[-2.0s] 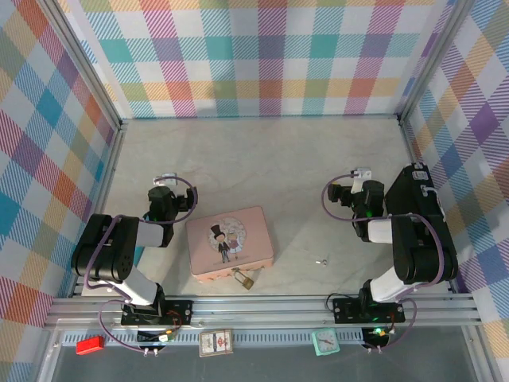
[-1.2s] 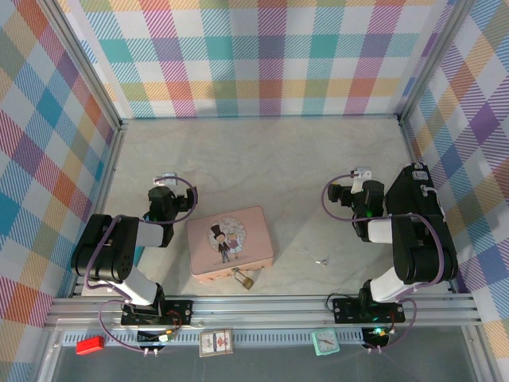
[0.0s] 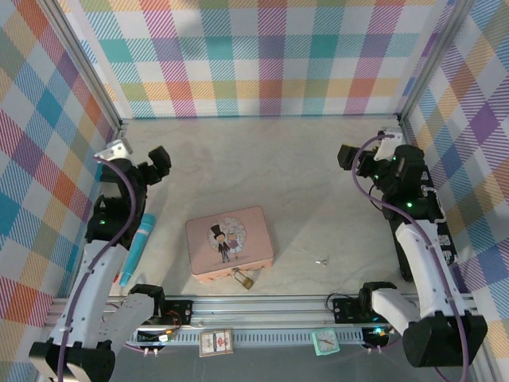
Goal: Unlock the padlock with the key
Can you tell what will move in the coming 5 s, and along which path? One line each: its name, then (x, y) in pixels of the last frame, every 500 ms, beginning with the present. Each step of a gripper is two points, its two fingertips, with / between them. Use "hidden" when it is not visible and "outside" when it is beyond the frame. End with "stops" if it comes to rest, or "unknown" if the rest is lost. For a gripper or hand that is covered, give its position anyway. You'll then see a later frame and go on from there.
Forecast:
robot's left gripper: (128, 163)/(158, 150) (134, 192)/(163, 178) (149, 201)/(177, 190) (150, 202)/(179, 192) stops
robot's right gripper: (345, 146)/(373, 148) (330, 163)/(353, 172) (307, 226)/(331, 235) (316, 252)/(333, 258) (320, 258)/(329, 261) (322, 261)/(328, 263) (322, 261)/(324, 262) (321, 261)/(321, 261) (317, 258)/(318, 259) (316, 261)/(319, 262) (315, 262)/(318, 264)

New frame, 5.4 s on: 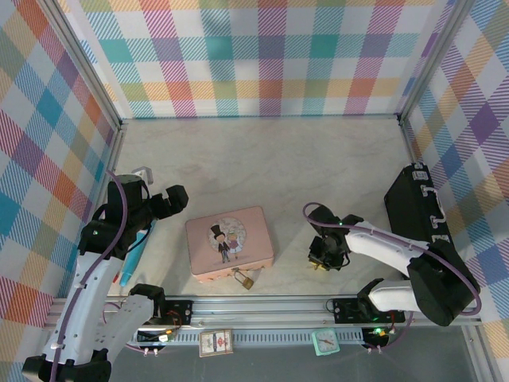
small silver key: (313, 266) (313, 267) (313, 268) (312, 269) (311, 269) (304, 247) (295, 219) (284, 206) (271, 203) (261, 200) (261, 199)
robot's left gripper: (153, 202)/(181, 193) (153, 202)/(181, 193) (153, 202)/(181, 193) (153, 202)/(181, 193) (153, 202)/(181, 193) (153, 203)/(182, 193) (163, 201)/(189, 189) (223, 190)/(244, 183) (246, 186)/(258, 185) (248, 193)/(259, 192) (255, 193)/(261, 193)
robot's right gripper: (315, 263)/(318, 265) (315, 267)/(319, 269) (313, 270)/(319, 273) (310, 271)/(317, 275) (310, 272)/(314, 274) (314, 268)/(314, 268) (306, 233)/(306, 233) (274, 202)/(275, 202) (263, 202)/(263, 202) (264, 199)/(264, 199) (265, 197)/(265, 197)

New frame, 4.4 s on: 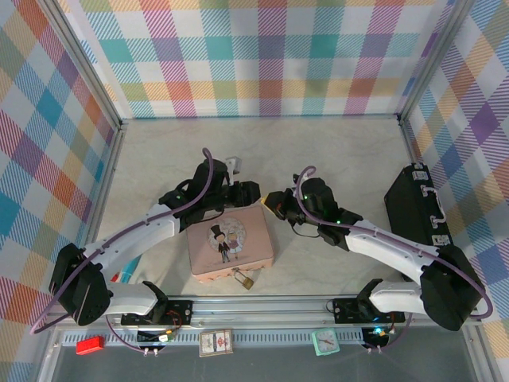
small silver key: (261, 200) (261, 199) (260, 198) (259, 196) (261, 187) (266, 183) (269, 184) (270, 184) (272, 184) (278, 187) (284, 189)
robot's left gripper: (247, 191)/(259, 190) (254, 194)/(261, 193) (258, 193)/(258, 193) (256, 193)/(256, 193) (258, 181)/(258, 181) (263, 179)/(263, 179) (267, 179)/(267, 179) (268, 179)/(268, 179) (269, 178)/(269, 178) (262, 178)/(270, 177) (212, 194)/(232, 191)
robot's right gripper: (263, 200)/(264, 200) (265, 197)/(265, 198) (265, 198)/(265, 198) (268, 195)/(271, 200) (274, 179)/(276, 185) (273, 182)/(274, 185) (273, 184)/(273, 186) (273, 185)/(273, 186) (273, 185)/(273, 185) (275, 185)/(275, 185) (288, 192)/(288, 192)

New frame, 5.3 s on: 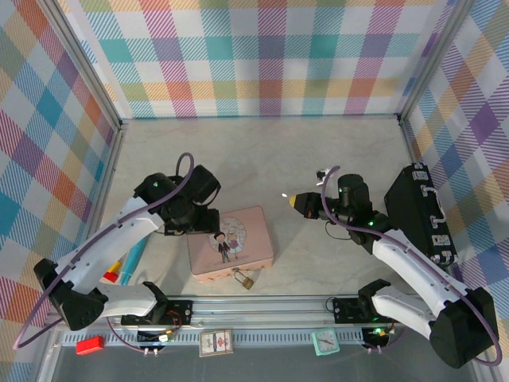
pink tin box: (230, 244) (230, 244) (231, 241) (239, 229) (243, 208) (247, 188) (247, 177) stops
brass padlock: (244, 279) (244, 279) (245, 278) (248, 269) (251, 246) (253, 224) (252, 213) stops
small silver key: (287, 197) (286, 197) (287, 196) (289, 196) (289, 198) (290, 199) (290, 207) (287, 219) (286, 220) (287, 224) (288, 228)
robot's left gripper: (181, 228)/(210, 227) (179, 268)/(212, 276) (189, 274)/(219, 283) (200, 258)/(226, 267) (208, 236)/(232, 244) (210, 206)/(233, 212) (208, 210)/(232, 210) (237, 217)/(256, 217) (245, 217)/(259, 215) (248, 213)/(257, 211) (251, 207)/(256, 206)
robot's right gripper: (291, 200)/(292, 200) (291, 201)/(291, 201) (291, 199)/(291, 199) (293, 200)/(293, 200) (293, 201)/(293, 201) (294, 203)/(294, 203) (296, 209)/(297, 209) (287, 223)/(287, 223) (291, 223)/(291, 223) (293, 226)/(293, 226) (289, 231)/(289, 231)

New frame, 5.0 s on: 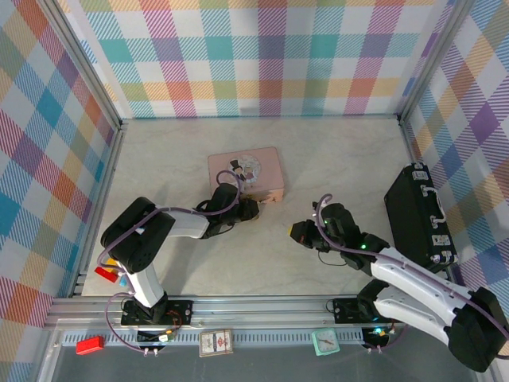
brass padlock: (252, 212) (253, 211) (253, 211) (255, 208) (254, 206) (254, 204) stops
small silver key: (288, 228) (282, 232) (273, 231) (269, 226) (269, 222) (264, 220) (264, 219) (265, 217) stops
robot's left gripper: (251, 207)/(256, 206) (252, 206)/(254, 205) (254, 206)/(255, 205) (256, 202)/(257, 202) (255, 201)/(256, 200) (254, 198)/(255, 198) stops
robot's right gripper: (289, 231)/(290, 231) (282, 233)/(282, 233) (274, 233)/(274, 233) (269, 227)/(269, 227) (270, 223)/(270, 223) (267, 224)/(267, 224) (265, 220)/(265, 221) (267, 219)/(267, 219) (267, 218)/(267, 218) stops

